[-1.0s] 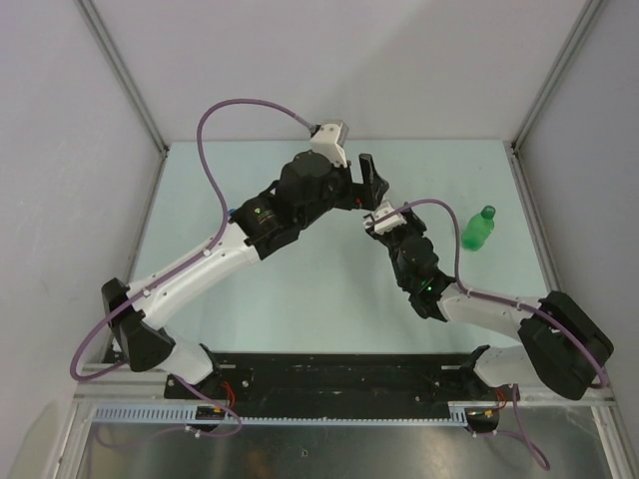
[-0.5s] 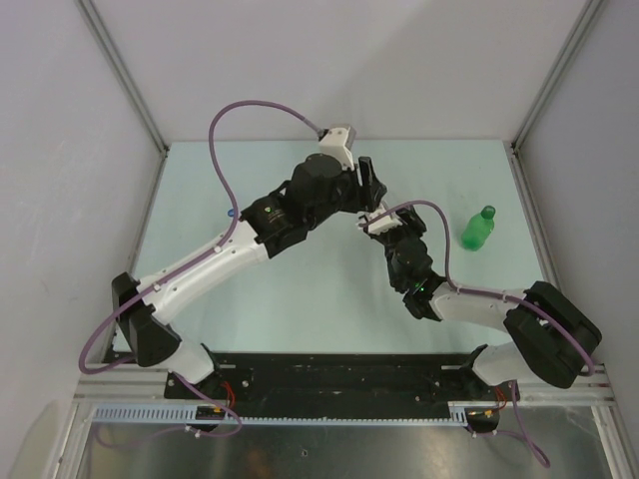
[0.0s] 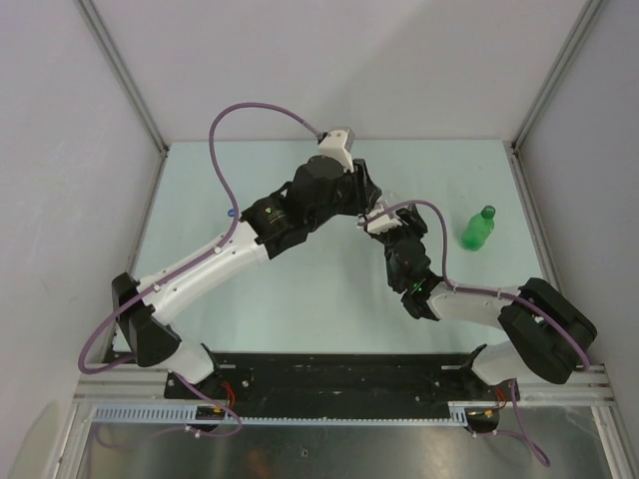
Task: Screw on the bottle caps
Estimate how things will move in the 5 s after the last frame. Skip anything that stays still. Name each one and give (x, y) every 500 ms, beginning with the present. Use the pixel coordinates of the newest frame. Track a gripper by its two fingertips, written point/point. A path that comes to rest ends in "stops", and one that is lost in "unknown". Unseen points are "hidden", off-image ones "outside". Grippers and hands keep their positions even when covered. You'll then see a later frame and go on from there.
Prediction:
clear bottle with white cap: (383, 203) (383, 203) (383, 206) (381, 226) (377, 250) (381, 253) (386, 233) (380, 225) (379, 226) (379, 227) (381, 239)
robot's left gripper: (364, 190)/(380, 191) (367, 193)/(377, 194) (366, 195)/(377, 197) (374, 209)/(382, 215) (383, 235)/(385, 243) (383, 274)/(382, 280) (368, 241)/(375, 280) (341, 197)/(375, 211) (355, 198)/(381, 213) (365, 206)/(383, 218) (378, 216)/(383, 222)
robot's right gripper: (392, 211)/(411, 203) (393, 211)/(412, 203) (390, 216)/(409, 206) (381, 239)/(396, 222) (374, 265)/(382, 245) (374, 267)/(382, 246) (380, 247)/(393, 229) (378, 238)/(392, 221) (374, 241)/(387, 224) stops

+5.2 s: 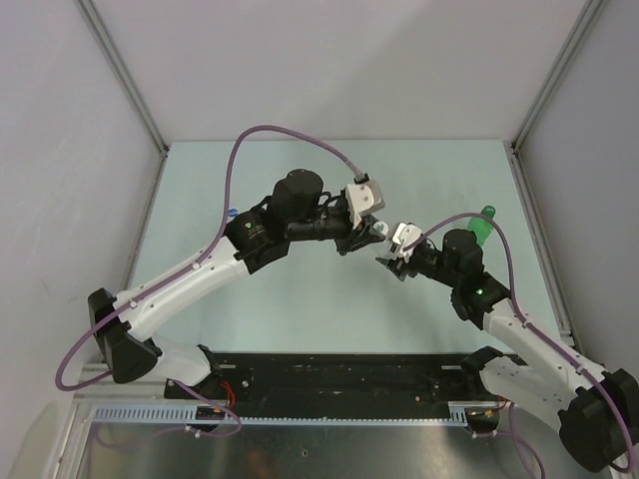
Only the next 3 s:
clear bottle with white cap: (381, 245) (384, 258) (381, 252) (364, 234) (344, 231) (333, 232) (332, 233)
robot's left gripper: (382, 229)/(385, 238) (382, 240)/(384, 249) (379, 236)/(381, 245) (362, 212)/(368, 218) (329, 200)/(336, 202) (320, 205)/(342, 211) (310, 202)/(344, 211)
robot's right gripper: (376, 256)/(386, 236) (376, 273)/(383, 252) (372, 282)/(383, 246) (375, 275)/(389, 239) (402, 229)/(437, 215) (419, 217)/(458, 215) (422, 221)/(460, 221)

